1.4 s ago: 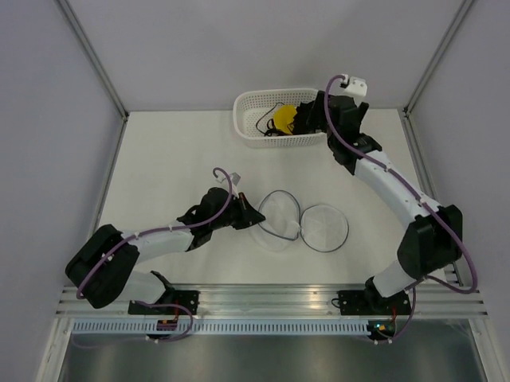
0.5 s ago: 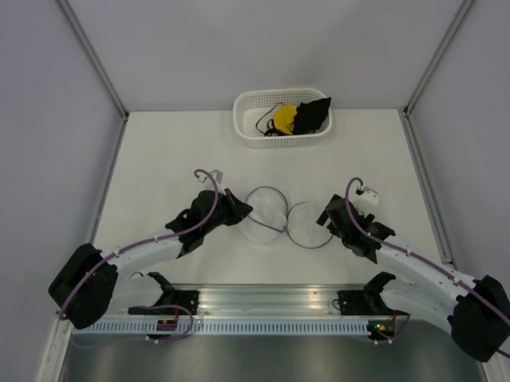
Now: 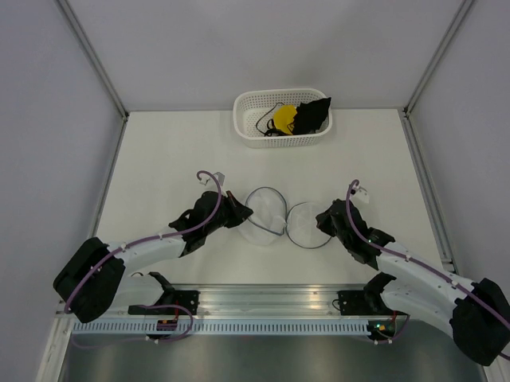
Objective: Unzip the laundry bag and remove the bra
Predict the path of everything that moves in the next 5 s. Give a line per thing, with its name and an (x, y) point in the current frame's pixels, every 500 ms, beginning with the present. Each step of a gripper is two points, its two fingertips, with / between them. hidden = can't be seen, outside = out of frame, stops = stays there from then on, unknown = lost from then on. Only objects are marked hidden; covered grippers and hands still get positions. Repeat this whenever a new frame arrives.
white mesh laundry bag: (284, 219) (283, 217) (281, 216) (282, 215) (283, 215) (285, 214) (290, 208) (294, 204) (280, 213) (254, 229) (243, 234)
robot's left gripper: (252, 211)/(252, 211) (251, 213)/(251, 213) (251, 213)/(251, 213) (252, 213)/(252, 213) (252, 213)/(252, 213) (254, 214)/(254, 214) (259, 213)/(267, 210) (258, 205)/(273, 200) (234, 209)/(251, 200) (229, 216)/(246, 206) (226, 213)/(242, 203)
robot's right gripper: (318, 216)/(318, 216) (311, 221)/(311, 221) (310, 217)/(310, 217) (316, 204)/(316, 205) (327, 227)/(339, 234) (324, 226)/(324, 226) (337, 193)/(337, 193) (337, 181)/(337, 181) (289, 191)/(289, 191) (254, 214)/(254, 214) (246, 233)/(246, 233)

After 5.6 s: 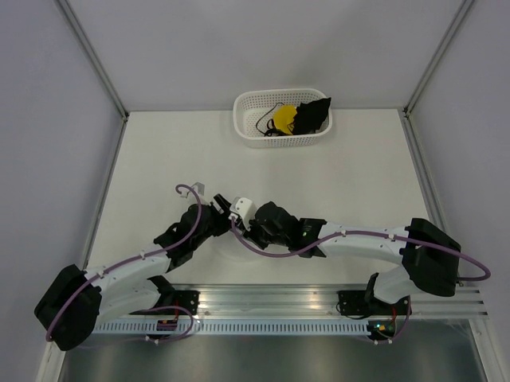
white mesh laundry bag: (242, 234) (245, 230) (240, 215) (205, 171) (161, 146) (147, 133) (148, 123) stops
robot's left gripper: (231, 219)/(245, 210) (241, 213)/(241, 213) (241, 202)/(241, 202) (190, 154)/(190, 154) (141, 134)/(141, 134) (131, 121)/(131, 121) (135, 124)/(131, 111) (143, 137)/(141, 116) (234, 172)/(248, 166) (258, 206)/(272, 216) (260, 214)/(272, 227)
robot's right gripper: (245, 234)/(245, 233) (247, 244)/(261, 218) (269, 211)/(295, 194) (271, 215)/(297, 200) (273, 219)/(299, 205) (273, 223)/(298, 209) (272, 224)/(296, 211) (280, 209)/(307, 199) (333, 181)/(362, 187) (357, 187)/(383, 195) (350, 185)/(376, 189)

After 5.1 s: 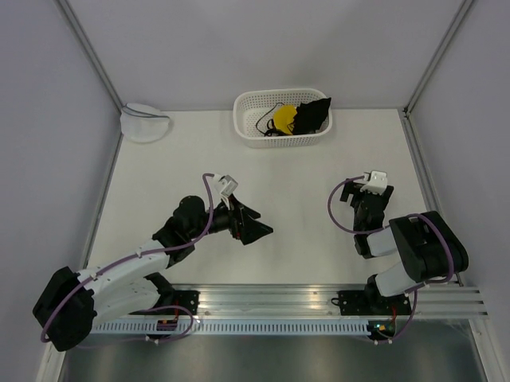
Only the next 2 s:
robot's left gripper: (261, 215)/(272, 228) (274, 206)/(285, 217) (295, 204)/(309, 211) (284, 203)/(299, 212) (262, 201)/(281, 211)

